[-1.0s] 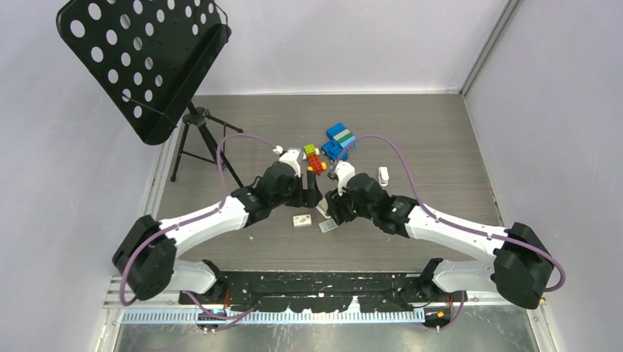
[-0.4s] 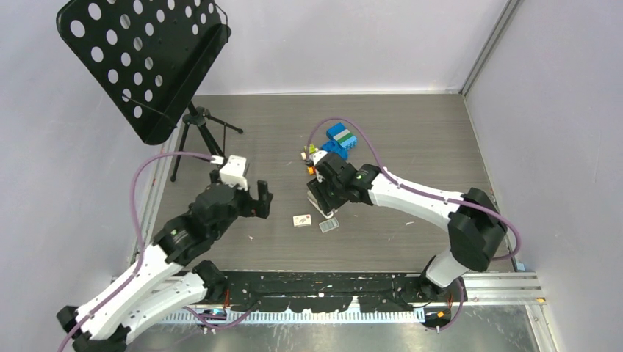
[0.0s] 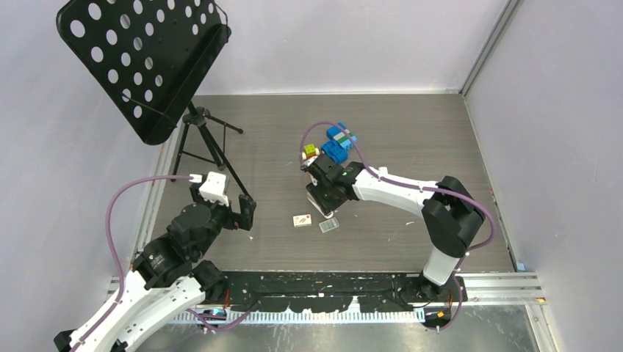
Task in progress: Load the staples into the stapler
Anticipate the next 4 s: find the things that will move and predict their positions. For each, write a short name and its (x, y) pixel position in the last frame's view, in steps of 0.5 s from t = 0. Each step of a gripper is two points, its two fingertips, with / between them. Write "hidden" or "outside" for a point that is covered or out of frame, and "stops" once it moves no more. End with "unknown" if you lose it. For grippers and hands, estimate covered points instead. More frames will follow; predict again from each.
beige and white stapler: (320, 205) (321, 204) (329, 201) (366, 184) (375, 176) stops
robot's left gripper: (224, 194)/(255, 202) (227, 196)/(257, 204) (228, 196)/(257, 204) (227, 196)/(257, 204) (224, 195)/(254, 202) (211, 193)/(242, 197) (167, 186)/(204, 185) (175, 188)/(209, 185) (170, 189)/(204, 182)
robot's right gripper: (324, 211)/(332, 205) (325, 213)/(332, 208) (334, 203)/(341, 199) (373, 188)/(381, 187) (370, 182)/(382, 182) (399, 152)/(426, 156) (467, 176)/(499, 189) (468, 186)/(500, 198) (472, 186)/(504, 200)

